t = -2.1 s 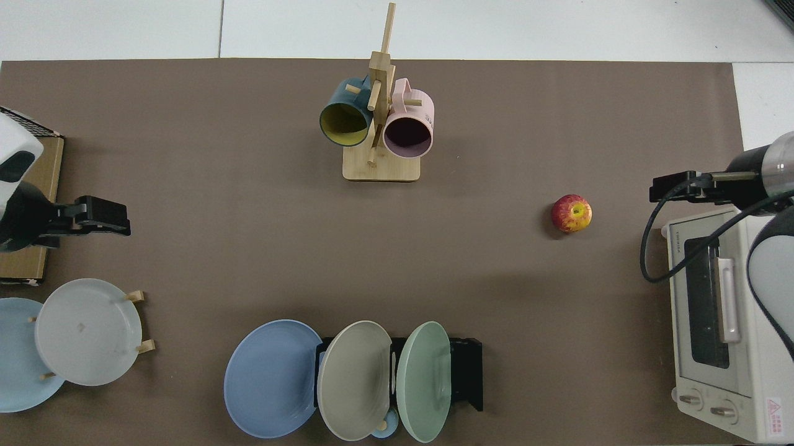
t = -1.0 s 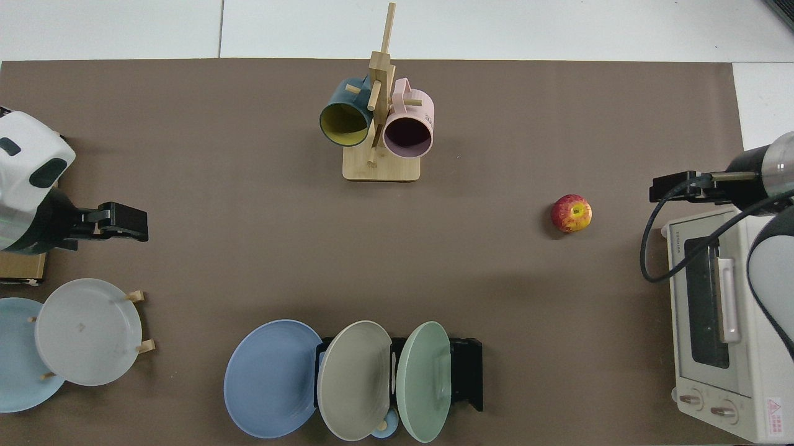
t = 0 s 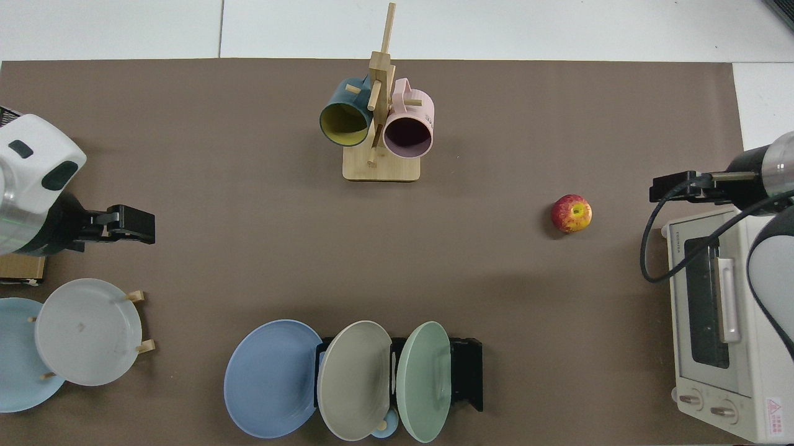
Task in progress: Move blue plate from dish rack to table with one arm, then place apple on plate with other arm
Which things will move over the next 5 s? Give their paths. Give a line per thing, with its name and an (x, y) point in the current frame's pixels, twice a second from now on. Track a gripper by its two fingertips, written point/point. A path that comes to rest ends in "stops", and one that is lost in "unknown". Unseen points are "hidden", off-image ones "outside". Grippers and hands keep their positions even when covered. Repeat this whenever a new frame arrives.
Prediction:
blue plate: (273, 379) (273, 379) (273, 379) (273, 379) (273, 378) (272, 372) (240, 323) (253, 252) (318, 225) (364, 234) (378, 245)
red apple: (572, 213) (572, 213) (572, 213) (572, 213) (572, 213) (571, 214) (570, 213) (572, 210) (592, 206) (613, 209) (620, 212)
robot's left gripper: (148, 236)/(81, 245) (211, 293)/(146, 298) (256, 334)/(198, 339) (270, 352)/(217, 355) (248, 349)/(232, 350) (236, 347)/(228, 348) (198, 325)/(193, 326) (190, 259)/(186, 261) (269, 243)/(266, 245) (333, 250)/(330, 252) (341, 257)/(336, 260)
robot's right gripper: (714, 198)/(654, 195) (714, 198)/(654, 195) (714, 198)/(654, 196) (703, 201)/(645, 194) (624, 191)/(574, 187) (593, 204)/(550, 201) (582, 211)/(548, 209) (583, 206)/(550, 204) (605, 200)/(568, 197) (644, 205)/(602, 203) (633, 207)/(590, 206)

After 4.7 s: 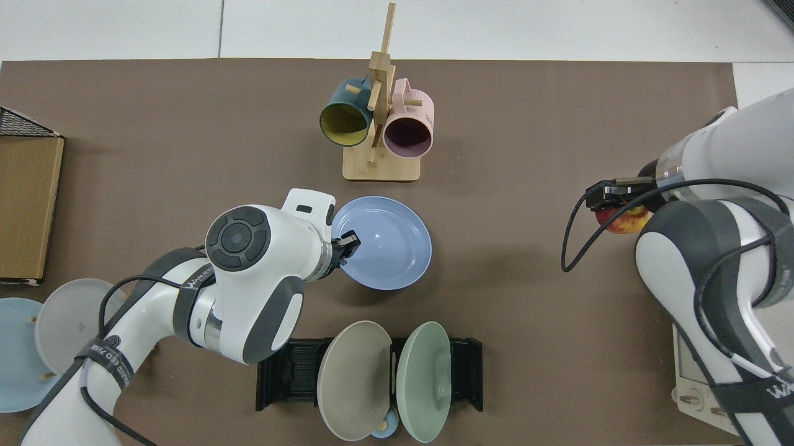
red apple: (622, 212) (619, 213) (611, 215) (541, 230) (425, 256) (402, 264) hidden (380, 273) stops
robot's left gripper: (341, 259)/(338, 261) (344, 253)/(327, 264) (298, 230)/(254, 258) (184, 241)/(125, 266) (114, 271)/(48, 288) (127, 267)/(60, 281) (135, 260)/(68, 273) (151, 252)/(85, 262) stops
robot's right gripper: (638, 206)/(596, 205) (633, 207)/(590, 206) (621, 210)/(579, 210) (525, 229)/(484, 225) (429, 257)/(393, 249) (403, 272)/(370, 263) (401, 268)/(360, 256) (437, 226)/(389, 216) (579, 173)/(528, 176) (691, 178)/(632, 181) (708, 189)/(649, 187)

